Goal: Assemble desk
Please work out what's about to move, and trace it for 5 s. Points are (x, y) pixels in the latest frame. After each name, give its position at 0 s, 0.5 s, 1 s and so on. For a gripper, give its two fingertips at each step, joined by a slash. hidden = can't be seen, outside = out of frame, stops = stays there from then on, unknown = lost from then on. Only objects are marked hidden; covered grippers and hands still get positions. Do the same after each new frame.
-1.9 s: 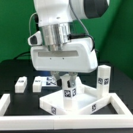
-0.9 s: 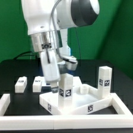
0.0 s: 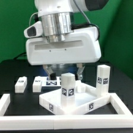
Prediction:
white desk top: (75, 99) (75, 99) (75, 99) (75, 99) (75, 100) (76, 100) (79, 103) (83, 106) (84, 107) stops
white desk leg: (68, 91) (68, 91) (68, 91) (68, 91) (66, 91) (64, 91) (60, 91) (59, 93) (58, 94) stops
white desk leg: (103, 81) (103, 81) (103, 81) (103, 81) (104, 82) (105, 82) (110, 87) (114, 92) (115, 94) stops
gripper: (54, 81)/(77, 81) (59, 84)/(82, 81) (59, 85)/(78, 80) (59, 85)/(78, 81) (60, 84)/(70, 83) (60, 83)/(68, 84) (58, 82)/(62, 84) (64, 83)/(62, 86) (64, 85)/(59, 88) (70, 80)/(60, 85) (78, 72)/(72, 77)

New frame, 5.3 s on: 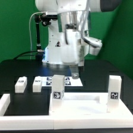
white desk top: (84, 107) (84, 107) (84, 107) (84, 107) (84, 107) (84, 107) (85, 107) (84, 107) (80, 104) (77, 102) (76, 99)
white desk leg: (58, 94) (58, 94) (58, 94) (58, 94) (58, 94) (58, 94) (59, 94) (58, 94) (60, 94) (65, 94) (80, 92)
white desk leg: (114, 94) (114, 94) (114, 94) (114, 94) (114, 94) (115, 94) (115, 94) (114, 94) (111, 90) (107, 85) (99, 79)
gripper: (80, 73)/(77, 78) (82, 72)/(84, 79) (85, 78)/(87, 85) (85, 89)/(89, 98) (84, 91)/(87, 100) (84, 94)/(86, 97) (85, 94)/(85, 95) (85, 94)/(85, 95) (77, 92)/(78, 93) (68, 91)/(69, 91) (62, 90)/(64, 91)

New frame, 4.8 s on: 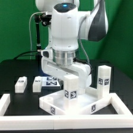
white desk top: (76, 101) (77, 98) (79, 99) (80, 99) (80, 99) (80, 99) (78, 99) (77, 100) (73, 99) (71, 100) (71, 101)
white desk leg: (71, 93) (94, 90) (103, 86) (106, 85) (106, 85) (106, 85) (105, 85) (104, 87) (101, 84) (97, 80) (93, 79)
white desk leg: (104, 82) (93, 75) (80, 73) (75, 73) (75, 73) (75, 73) (73, 73) (74, 74) (65, 74) hidden hidden
gripper: (64, 90)/(65, 91) (56, 90)/(58, 91) (54, 91)/(55, 91) (56, 95)/(57, 95) (49, 96)/(61, 94) (43, 99)/(60, 96) (47, 98)/(56, 97) (50, 98)/(52, 98) (49, 101)/(50, 100) (47, 102)/(48, 102) (61, 107)/(61, 106)

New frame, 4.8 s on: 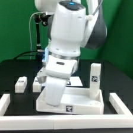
white desk top: (70, 100) (71, 102) (75, 103) (83, 105) (85, 107) stops
white desk leg: (95, 79) (90, 78) (94, 79) (105, 82) stops
white desk leg: hidden (46, 79) (49, 79) (58, 80) (58, 82) (58, 83) stops
gripper: (55, 105)/(56, 104) (62, 109)/(61, 108) (67, 108)/(67, 107) (72, 111)/(72, 111) (74, 114)/(73, 113) (73, 117)/(72, 110) (72, 120)/(70, 108) (72, 112)/(71, 101) (66, 93)/(67, 85) (48, 83)/(52, 74) (26, 75)/(40, 70)

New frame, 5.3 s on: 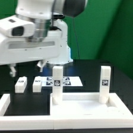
gripper: (18, 76)/(37, 72) (1, 76)/(22, 74) outside/(20, 76) (4, 79)/(24, 75) (6, 76)/(24, 75) (3, 77)/(21, 77) (12, 75)/(28, 75) (15, 75)/(31, 75) (21, 79)/(38, 80) (25, 81)/(41, 81) (26, 83)/(42, 83)

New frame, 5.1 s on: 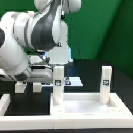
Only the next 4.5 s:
white desk leg: (37, 84) (37, 84) (37, 84) (37, 84) (37, 84) (37, 84) (38, 84) (38, 85) (37, 82) (34, 73)
gripper: (26, 83)/(42, 84) (25, 83)/(41, 84) (27, 83)/(42, 83) (27, 82)/(42, 82) (28, 81)/(43, 81) (28, 82)/(43, 83) (29, 84)/(42, 85) (32, 84)/(39, 84) (32, 84)/(39, 84) (27, 67)/(34, 66)

